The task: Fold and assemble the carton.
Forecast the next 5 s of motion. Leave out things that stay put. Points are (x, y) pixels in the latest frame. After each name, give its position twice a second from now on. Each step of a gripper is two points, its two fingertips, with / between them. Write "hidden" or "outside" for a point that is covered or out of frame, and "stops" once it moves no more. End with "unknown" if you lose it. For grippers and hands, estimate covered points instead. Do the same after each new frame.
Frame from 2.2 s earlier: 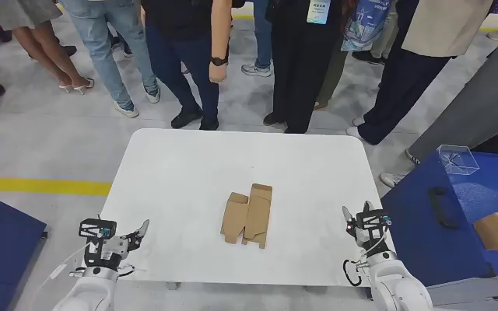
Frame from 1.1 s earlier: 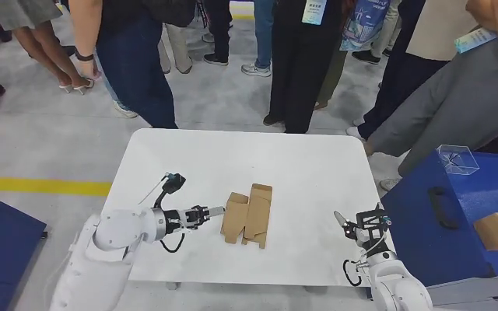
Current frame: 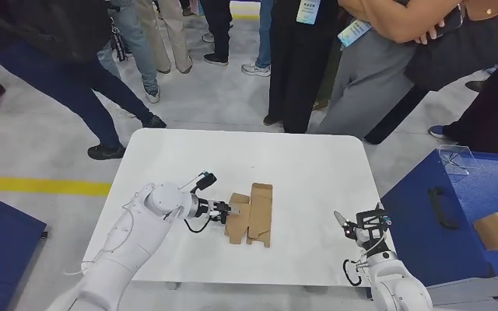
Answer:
brown cardboard carton: (251, 216) (252, 220) (254, 223) (256, 224) (261, 221) (266, 218) (272, 224) (277, 217) (280, 202) (247, 208) (242, 175)
robot's left gripper: (227, 217)/(241, 211) (239, 217)/(239, 217) (237, 209)/(237, 209) (236, 224)/(236, 224) (236, 222)/(236, 222) (245, 219)/(245, 219) (254, 222)/(254, 221) (216, 214)/(204, 193) (209, 214)/(196, 192) stops
robot's right gripper: (332, 213)/(378, 205) (332, 213)/(378, 205) (332, 213)/(378, 205) (332, 213)/(378, 205) (321, 218)/(340, 225) (297, 218)/(293, 240) (284, 220)/(284, 225) (298, 215)/(298, 215) (294, 202)/(294, 202) (271, 218)/(270, 218) (277, 222)/(276, 223)

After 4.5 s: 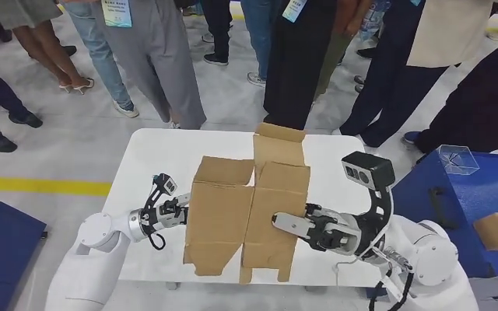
brown cardboard carton: (247, 208) (242, 175) (246, 147) (282, 157) (292, 206) (280, 204) (296, 167) (283, 189) (271, 212) (278, 189) (291, 154)
robot's right gripper: (271, 218)/(270, 218) (277, 222)/(276, 223) (238, 171)/(237, 172) (300, 175)/(299, 176) (303, 217)/(302, 216) (296, 224)/(296, 223) (282, 176)/(282, 175) (257, 218)/(257, 217) (270, 208)/(271, 207) (278, 176)/(278, 175) (307, 172)/(306, 172)

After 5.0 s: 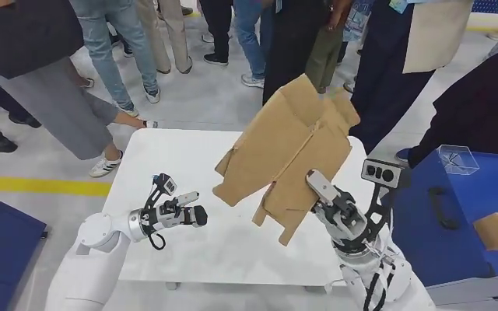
brown cardboard carton: (291, 154) (269, 192) (257, 208) (247, 219) (242, 225) (253, 213) (264, 201) (269, 200) (271, 206) (275, 211) (279, 207)
robot's left gripper: (209, 214)/(196, 192) (188, 187)/(166, 173) (220, 218)/(212, 222) (231, 227)/(229, 228) (222, 236)/(222, 236) (225, 242)/(225, 242) (229, 238)/(226, 246) (210, 194)/(220, 238) (233, 206)/(259, 267) (254, 220)/(276, 290) (254, 220)/(276, 291)
robot's right gripper: (307, 172)/(306, 172) (278, 192)/(278, 192) (263, 229)/(263, 229) (256, 230)/(256, 230) (303, 177)/(281, 189) (280, 192)/(268, 203) (287, 178)/(287, 178) (298, 173)/(297, 172) (293, 177)/(292, 177) (288, 180)/(287, 180) (288, 180)/(288, 180)

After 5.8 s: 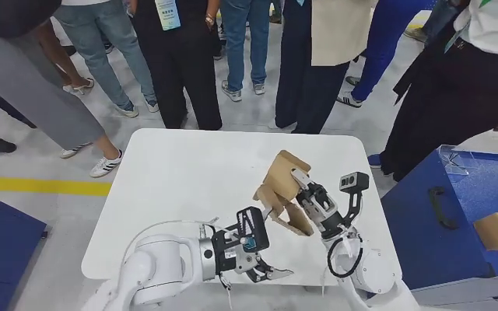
brown cardboard carton: (285, 196) (282, 189) (290, 186) (292, 196) (291, 198) (289, 197) (287, 197) (286, 197) (285, 197) (274, 189) (275, 185)
robot's left gripper: (273, 211)/(293, 279) (253, 201)/(276, 267) (215, 168)/(255, 219) (221, 169)/(258, 211) (232, 168)/(269, 211) (223, 170)/(263, 213) (232, 168)/(270, 212) (237, 168)/(273, 210) (260, 186)/(260, 186) (256, 181)/(257, 182) (255, 184)/(255, 185)
robot's right gripper: (292, 169)/(292, 169) (295, 165)/(295, 165) (309, 153)/(309, 153) (298, 165)/(298, 165) (293, 168)/(292, 168) (298, 162)/(297, 163) (292, 168)/(292, 169) (291, 170)/(290, 170) (292, 169)/(286, 174) (332, 152)/(290, 187) (407, 141)/(341, 172)

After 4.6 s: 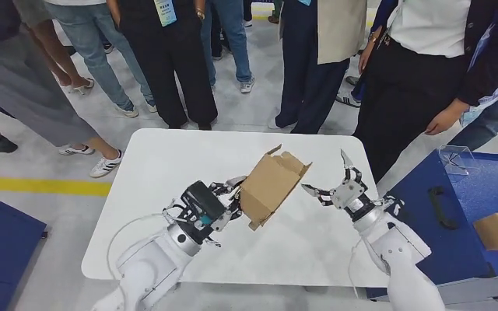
brown cardboard carton: (271, 187) (276, 184) (286, 214) (292, 222) (293, 217) (293, 214) (294, 217) (294, 222) (295, 221) (298, 214) (302, 209)
robot's left gripper: (249, 176)/(250, 177) (260, 190)/(260, 190) (273, 222)/(273, 222) (278, 230)/(278, 229) (269, 221)/(271, 220) (263, 221)/(265, 218) (256, 211)/(256, 209) (254, 205)/(257, 201) (255, 209)/(260, 207) (258, 212)/(269, 217) (253, 211)/(264, 215)
robot's right gripper: (344, 148)/(301, 184) (395, 158)/(334, 180) (357, 195)/(312, 201) (325, 205)/(296, 217) (300, 205)/(300, 205) (301, 202)/(301, 202) (301, 206)/(301, 206) (300, 218)/(300, 218) (302, 212)/(302, 212) (296, 217)/(296, 217) (311, 198)/(311, 198)

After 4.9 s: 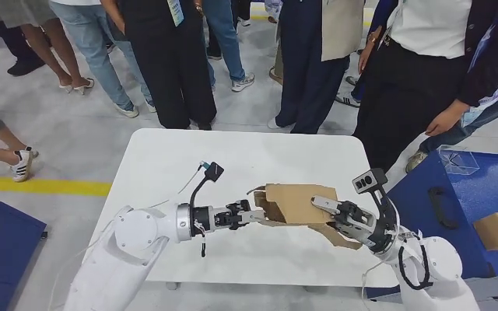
brown cardboard carton: (301, 208) (306, 212) (312, 207) (310, 197) (308, 204) (303, 208) (304, 203) (303, 201) (302, 217) (305, 220) (307, 208)
robot's left gripper: (254, 210)/(265, 214) (251, 209)/(262, 208) (254, 212)/(267, 209) (251, 207)/(262, 215) (256, 202)/(274, 209) (262, 205)/(282, 211) (263, 201)/(284, 208) (237, 191)/(253, 199) (234, 184)/(254, 197) (234, 187)/(256, 190) (239, 191)/(262, 206)
robot's right gripper: (310, 199)/(310, 199) (316, 199)/(315, 199) (323, 194)/(323, 194) (324, 184)/(323, 184) (315, 198)/(314, 198) (311, 201)/(310, 201) (313, 190)/(313, 190) (314, 182)/(313, 183) (309, 197)/(308, 198) (313, 201)/(313, 201) (315, 191)/(315, 191)

